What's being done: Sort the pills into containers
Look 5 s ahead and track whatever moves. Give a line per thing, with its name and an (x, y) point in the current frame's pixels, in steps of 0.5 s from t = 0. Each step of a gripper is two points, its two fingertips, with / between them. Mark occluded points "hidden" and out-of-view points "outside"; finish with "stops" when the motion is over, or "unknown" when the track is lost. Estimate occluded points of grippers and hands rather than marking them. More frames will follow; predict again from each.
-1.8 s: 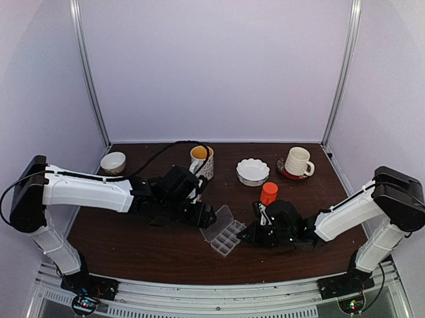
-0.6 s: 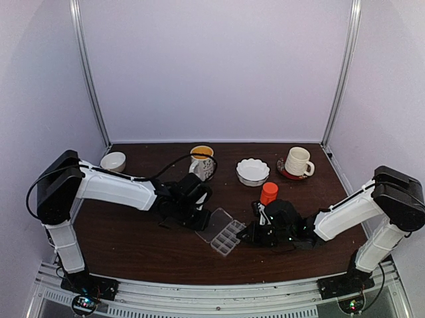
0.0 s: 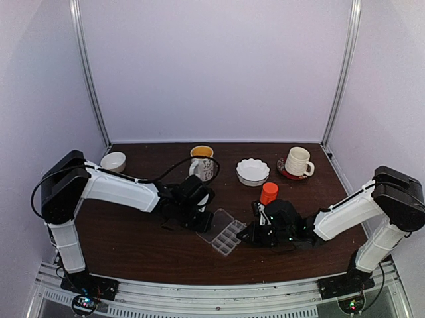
robot's left gripper: (209, 227)/(209, 227) (215, 214)/(215, 214) (218, 210)/(218, 210) (217, 214)/(217, 214) (217, 221)/(217, 221) (216, 218)/(216, 218) (189, 189)/(207, 194) (170, 170)/(196, 174) (179, 170)/(202, 176) (182, 180)/(203, 186) (187, 182)/(199, 186)
robot's right gripper: (238, 236)/(238, 236) (238, 228)/(238, 228) (247, 217)/(247, 217) (240, 232)/(240, 232) (235, 237)/(235, 237) (238, 233)/(238, 233) (261, 208)/(264, 208) (283, 201)/(305, 203) (290, 198)/(311, 200) (290, 202)/(312, 204) (290, 204)/(312, 205)

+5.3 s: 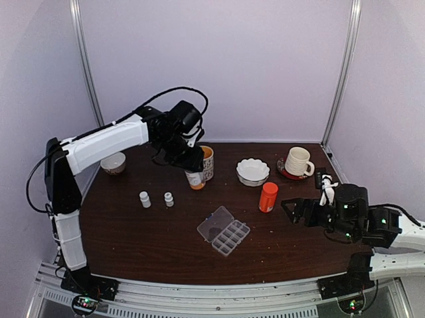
white and orange pill bottle with grey cap: (195, 175) (234, 168) (247, 158) (251, 158) (256, 159) (255, 163) (253, 167) (252, 170) (252, 173) (255, 174) (257, 175)
robot's left gripper: (189, 167)/(202, 170) (226, 157)/(235, 160) (239, 147)/(244, 148) (242, 148)/(247, 148) (231, 151)/(238, 152) (231, 150)/(238, 150) (232, 151)/(237, 151) (229, 157)/(236, 157) (229, 160)/(234, 160) (231, 170)/(236, 164) (223, 171)/(231, 156)
robot's right gripper: (282, 203)/(302, 203) (266, 198)/(273, 195) (271, 175)/(266, 174) (262, 170)/(260, 169) (268, 170)/(265, 169) (259, 180)/(258, 177) (265, 180)/(264, 177) (265, 182)/(264, 178) (264, 185)/(264, 180) (269, 190)/(273, 178) (269, 191)/(277, 172)

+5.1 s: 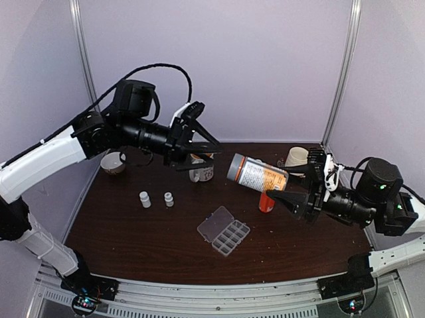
white and orange pill bottle with grey cap: (258, 175) (249, 182) (238, 190) (233, 189) (232, 185) (231, 185) (232, 183) (240, 175) (239, 178) (239, 178) (236, 181)
robot's left gripper: (213, 164)/(221, 150) (194, 137)/(190, 161) (201, 152)/(188, 203) (209, 158)/(197, 207) (209, 160)/(199, 204) (209, 164)/(201, 197) (212, 161)/(206, 189) (223, 146)/(218, 162) (201, 154)/(196, 168) (210, 161)/(216, 171) (215, 166)/(216, 170)
robot's right gripper: (269, 192)/(276, 173) (267, 193)/(268, 180) (256, 201)/(256, 192) (248, 200)/(249, 191) (249, 196)/(249, 187) (244, 198)/(245, 189) (249, 195)/(249, 186) (258, 187)/(261, 168) (252, 192)/(261, 172) (251, 197)/(257, 181) (248, 197)/(253, 181)

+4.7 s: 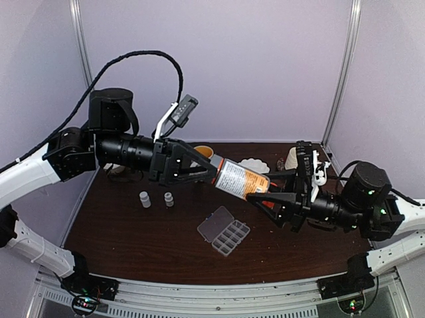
white and orange pill bottle with grey cap: (238, 178) (235, 183) (232, 188) (229, 200) (228, 212) (228, 215) stops
robot's left gripper: (213, 165)/(216, 172) (220, 172)/(222, 177) (218, 176)/(220, 180) (218, 193)/(222, 200) (218, 200)/(222, 209) (222, 202)/(226, 214) (217, 200)/(220, 213) (217, 204)/(218, 213) (215, 198)/(220, 204) (215, 197)/(223, 197) (211, 199)/(216, 202)
robot's right gripper: (249, 197)/(255, 181) (247, 197)/(253, 181) (246, 212)/(256, 183) (242, 231)/(248, 196) (226, 234)/(230, 218) (229, 238)/(233, 222) (229, 241)/(232, 224) (228, 242)/(230, 226) (224, 235)/(230, 218) (226, 230)/(234, 213) (227, 233)/(234, 215)

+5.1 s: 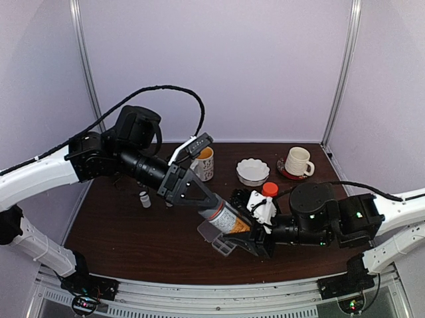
white and orange pill bottle with grey cap: (225, 217) (225, 220) (224, 221) (224, 220) (227, 214) (231, 210) (234, 209) (234, 196) (223, 187) (205, 183) (192, 181)
robot's left gripper: (210, 200)/(216, 203) (210, 206)/(213, 209) (209, 210)/(213, 216) (209, 210)/(212, 215) (214, 201)/(215, 209) (221, 195)/(222, 204) (220, 200)/(224, 204) (200, 164)/(205, 171) (188, 141)/(194, 139) (181, 139)/(174, 135) (189, 144)/(184, 144)
robot's right gripper: (225, 234)/(233, 217) (224, 239)/(230, 222) (223, 238)/(229, 221) (223, 240)/(227, 224) (226, 236)/(228, 222) (233, 231)/(239, 214) (231, 230)/(241, 212) (235, 214)/(244, 199) (218, 207)/(226, 195) (199, 201)/(206, 190) (185, 201)/(191, 191)

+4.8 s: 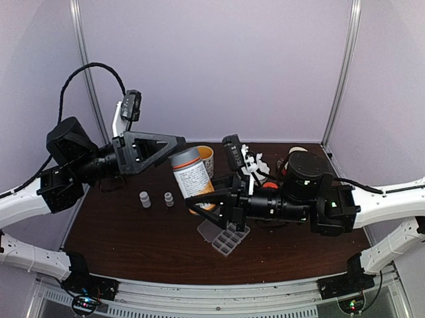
white and orange pill bottle with grey cap: (193, 180) (190, 181) (190, 182) (191, 182) (194, 180) (203, 183) (225, 187) (239, 185) (236, 189) (229, 191) (216, 187)
robot's left gripper: (184, 140)/(176, 140) (191, 148)/(188, 148) (192, 150)/(190, 150) (191, 155)/(191, 156) (189, 158)/(196, 155) (188, 165)/(197, 159) (183, 168)/(198, 158) (195, 162)/(210, 165) (219, 166)/(229, 170) (227, 172)/(235, 177) (223, 174)/(230, 179)
robot's right gripper: (187, 201)/(193, 191) (184, 200)/(190, 191) (182, 199)/(188, 190) (185, 202)/(192, 192) (188, 199)/(202, 188) (196, 198)/(212, 186) (216, 204)/(231, 192) (233, 205)/(245, 194) (229, 209)/(239, 196) (226, 211)/(236, 198) (222, 215)/(235, 199)

